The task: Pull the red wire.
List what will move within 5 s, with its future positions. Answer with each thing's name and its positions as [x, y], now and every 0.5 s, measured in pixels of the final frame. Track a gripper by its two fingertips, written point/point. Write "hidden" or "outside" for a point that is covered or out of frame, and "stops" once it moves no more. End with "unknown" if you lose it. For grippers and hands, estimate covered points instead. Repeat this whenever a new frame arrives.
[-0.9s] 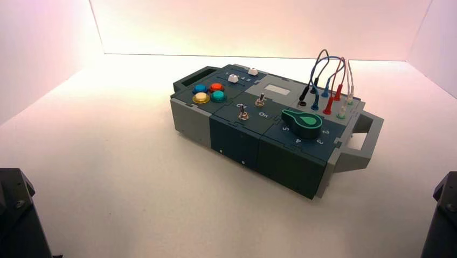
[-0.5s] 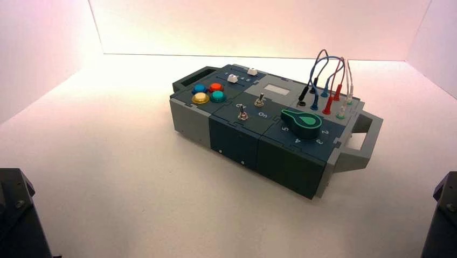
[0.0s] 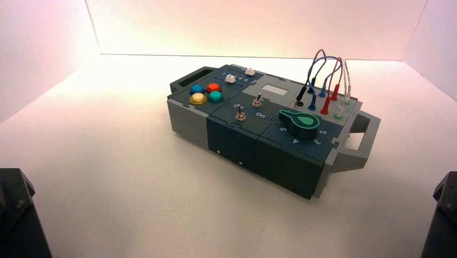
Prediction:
robot's right gripper: outside [342, 9]/[384, 47] [324, 49]/[373, 77] [310, 66]/[360, 85] [307, 88]/[356, 97] [310, 92]/[359, 99] [303, 84]/[350, 91] [304, 91]/[351, 95] [310, 94]/[350, 96] [316, 99]/[341, 100] [329, 99]/[334, 99]

